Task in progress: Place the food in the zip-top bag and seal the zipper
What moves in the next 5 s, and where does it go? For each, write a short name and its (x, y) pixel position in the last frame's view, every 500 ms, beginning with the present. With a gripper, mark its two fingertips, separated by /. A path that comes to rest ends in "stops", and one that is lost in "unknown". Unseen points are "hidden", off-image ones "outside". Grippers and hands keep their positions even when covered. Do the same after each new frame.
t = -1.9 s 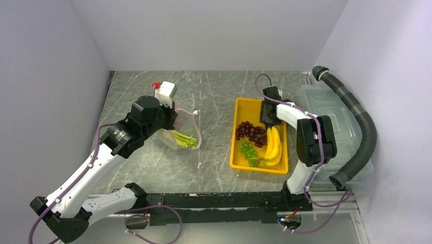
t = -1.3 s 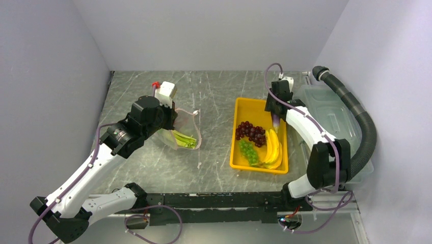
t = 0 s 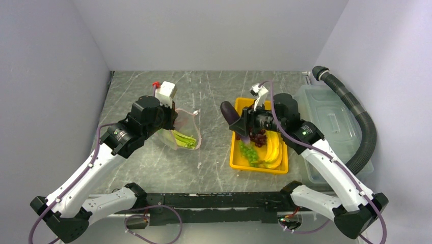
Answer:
purple eggplant: (236, 123) (215, 137) (199, 136) (193, 135) (180, 129) (176, 129) stops
robot's right gripper: (230, 127)/(238, 122) (212, 141)/(219, 135) (193, 142)/(200, 135) (186, 139)/(195, 133) (182, 137)/(196, 128) (199, 136)/(210, 130) (229, 133)/(242, 130) (251, 139)/(264, 139) (261, 145)/(272, 148) (264, 151)/(274, 157) (264, 155)/(271, 160)

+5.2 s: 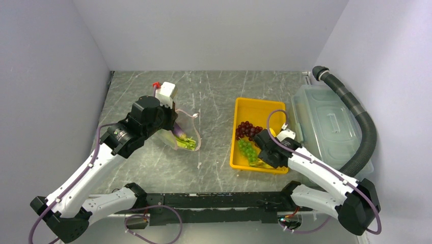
yellow banana bunch: (272, 148) (271, 147) (271, 146) (270, 143) (262, 134) (240, 131) (227, 134) (216, 138) (204, 141) (206, 140) (208, 138)
robot's left gripper: (177, 115)/(177, 115) (177, 115)/(177, 115) (177, 115)/(177, 115) (177, 115)/(177, 115) (177, 115)/(177, 115) (177, 115)/(177, 115) (179, 116)/(179, 116) (181, 116)/(181, 116) (181, 117)/(181, 117) (185, 119)/(185, 119) (191, 123)/(191, 123)
robot's right gripper: (264, 156)/(271, 161) (265, 161)/(272, 166) (267, 161)/(269, 163) (274, 159)/(274, 159) (270, 146)/(271, 146) (253, 139)/(254, 139) (231, 147)/(232, 146) (219, 155)/(220, 155) (215, 154)/(215, 154) (221, 149)/(221, 149) (224, 146)/(225, 146)

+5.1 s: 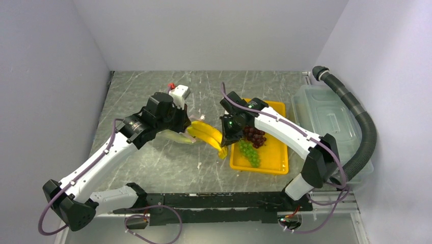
yellow banana bunch: (208, 137) (200, 135) (192, 132) (186, 135) (183, 140) (182, 140) (182, 140) (181, 137) (180, 134) (180, 128) (181, 125)
robot's right gripper: (224, 145)/(224, 145) (212, 137)/(212, 137) (203, 138)/(204, 137) (191, 133)/(201, 131) (198, 134)/(208, 132) (195, 151)/(204, 149) (192, 152)/(201, 150) (196, 148)/(197, 147) (196, 137)/(198, 137) (194, 132)/(196, 131) (192, 125)/(194, 125)

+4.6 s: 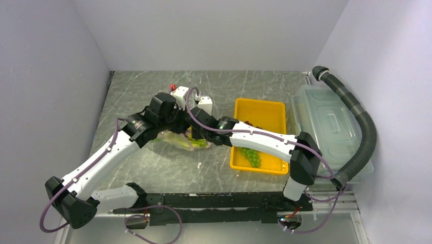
green grape bunch: (250, 154) (250, 154) (250, 154) (250, 154) (250, 154) (250, 154) (250, 154) (249, 152) (252, 142) (246, 135) (221, 141)
robot's right gripper: (194, 130)/(195, 130) (193, 124)/(195, 124) (193, 123)/(202, 122) (216, 124)/(226, 123) (246, 137)/(260, 137) (245, 152)/(260, 153) (241, 152)/(255, 153) (248, 151)/(249, 151) (255, 142)/(255, 142) (249, 133)/(250, 133) (223, 138)/(223, 138)

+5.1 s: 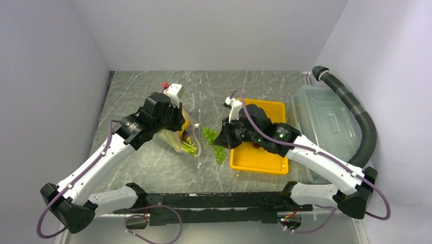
green grape bunch: (215, 144) (202, 143) (190, 142) (188, 138) (189, 135) (184, 134) (175, 135) stops
robot's right gripper: (216, 141)/(216, 141) (201, 144)/(201, 144) (189, 139)/(190, 138) (188, 133)/(189, 133) (184, 123)/(184, 123) (177, 127)/(178, 127) (173, 129)/(174, 129) (176, 127)/(184, 128) (198, 126)/(207, 126) (234, 122)/(247, 123) (247, 130)/(262, 130)

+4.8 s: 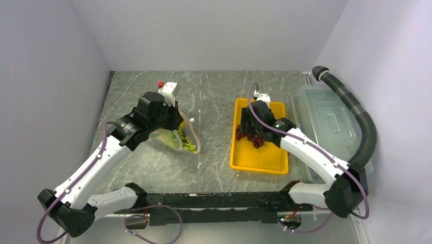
dark red grape bunch: (251, 135) (251, 135) (251, 135) (252, 133) (253, 129) (249, 123) (231, 127) (209, 134) (193, 134) (189, 134) (183, 135)
robot's right gripper: (243, 126)/(257, 127) (248, 132)/(263, 132) (249, 136)/(263, 136) (257, 135)/(257, 135) (260, 129)/(261, 129) (260, 125)/(261, 125) (241, 128)/(242, 128) (219, 134)/(220, 134) (203, 133)/(204, 133) (191, 135)/(192, 135) (182, 134)/(182, 134)

